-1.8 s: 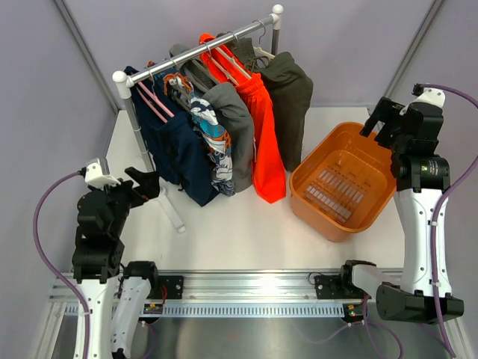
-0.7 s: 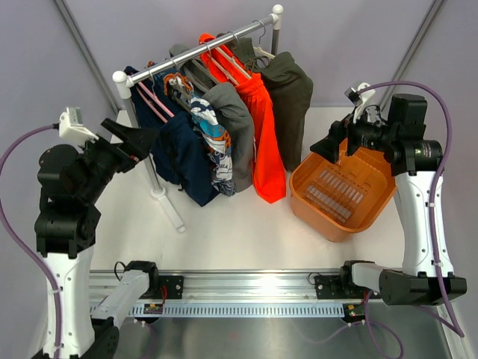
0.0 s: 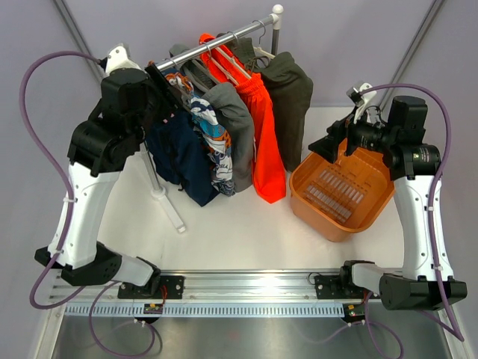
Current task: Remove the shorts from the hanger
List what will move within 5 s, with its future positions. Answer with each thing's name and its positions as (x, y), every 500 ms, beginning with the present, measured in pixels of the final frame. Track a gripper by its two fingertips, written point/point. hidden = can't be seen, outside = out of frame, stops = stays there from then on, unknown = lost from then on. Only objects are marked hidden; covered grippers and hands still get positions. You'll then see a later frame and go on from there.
navy blue shorts: (175, 142) (175, 142) (176, 143) (175, 140) (174, 143) (176, 163) (178, 195) (183, 220) stops
pink plastic hanger: hidden hidden hidden hidden (154, 95) (158, 120) (167, 159) (182, 197) (183, 194) (183, 188) (182, 180)
robot's left gripper: (161, 101)/(178, 91) (152, 112)/(167, 103) (165, 111)/(175, 105) (166, 109)/(167, 109) (158, 110)/(160, 110) (161, 136)/(162, 135) (164, 176)/(165, 176) (179, 215)/(180, 215) (184, 216)/(185, 216) (183, 216)/(184, 216) (177, 210)/(178, 210)
robot's right gripper: (309, 146)/(326, 130) (308, 144)/(324, 129) (307, 145)/(322, 129) (305, 144)/(320, 129) (304, 144)/(319, 130) (298, 154)/(309, 137) (269, 177)/(273, 155) (197, 186)/(212, 164) (192, 181)/(204, 169) (205, 156)/(205, 156) (213, 148)/(213, 148)

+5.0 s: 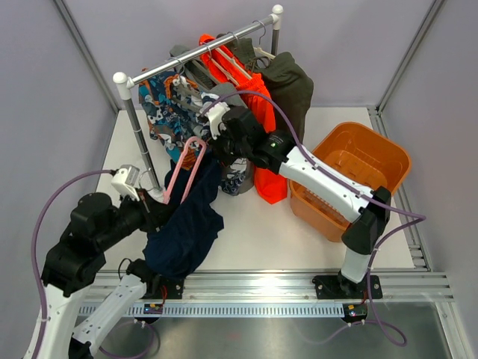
navy blue shorts: (187, 221) (187, 215) (185, 214) (196, 215) (198, 218) (202, 218) (204, 220) (205, 220) (207, 223) (211, 225) (212, 226)
pink plastic hanger: (181, 179) (163, 149) (152, 129) (162, 130) (165, 134) (171, 132) (175, 134) (176, 137) (177, 142) (178, 150) (180, 159)
robot's left gripper: (175, 207)/(176, 207) (164, 170)/(165, 170) (158, 147)/(159, 147) (166, 143)/(167, 143) (166, 148)/(167, 148) (173, 143)/(174, 142) (180, 147)/(181, 146) (182, 152)/(183, 151) (180, 153)/(181, 153) (181, 155)/(182, 155) (179, 167)/(179, 166)
robot's right gripper: (214, 154)/(214, 154) (215, 176)/(215, 176) (214, 221)/(214, 221) (243, 213)/(243, 213) (241, 216)/(241, 216) (240, 208)/(239, 205) (219, 203)/(215, 177) (201, 198)/(198, 183) (211, 218)/(211, 218) (223, 216)/(222, 211) (220, 212)/(219, 191)

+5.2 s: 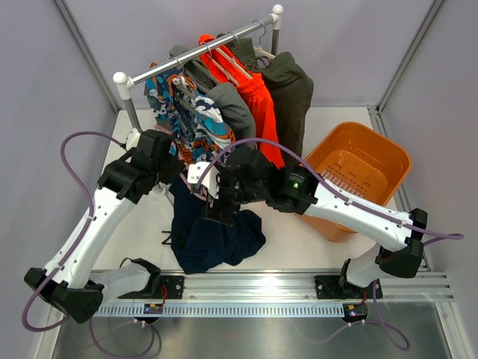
pink plastic hanger: (181, 163) (185, 169) (184, 171) (188, 173) (195, 167) (186, 135) (169, 111) (163, 111) (155, 106) stops
robot's left gripper: (182, 166)/(183, 165) (183, 171)/(184, 170) (182, 173)/(186, 167) (178, 165)/(197, 143) (161, 148)/(182, 137) (138, 180)/(166, 194) (146, 193)/(172, 206) (146, 195)/(173, 207) (148, 195)/(174, 206) (152, 194)/(178, 205) (152, 193)/(178, 205)
robot's right gripper: (206, 216)/(209, 186) (198, 203)/(206, 181) (205, 186)/(206, 186) (214, 181)/(214, 180) (226, 182)/(226, 182) (219, 152)/(220, 152) (200, 134)/(200, 134) (188, 147)/(206, 127) (240, 203)/(235, 172) (224, 224)/(218, 198) (219, 220)/(219, 220)

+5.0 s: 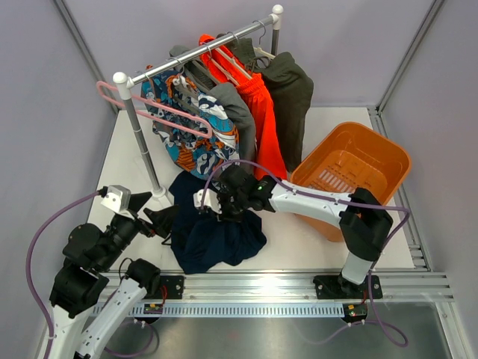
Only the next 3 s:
navy blue shorts: (212, 226) (241, 206) (306, 164) (363, 121) (366, 128) (336, 181) (334, 185)
robot's left gripper: (152, 193)/(178, 205) (152, 192)/(179, 204) (157, 187)/(183, 199) (158, 186)/(184, 199) (160, 186)/(186, 199) (163, 185)/(189, 198) (162, 181)/(188, 190)
robot's right gripper: (220, 221)/(220, 221) (267, 174)/(267, 173) (345, 53)/(346, 51) outside (393, 51)/(394, 51) (333, 163)/(348, 159) (350, 117)/(376, 113)

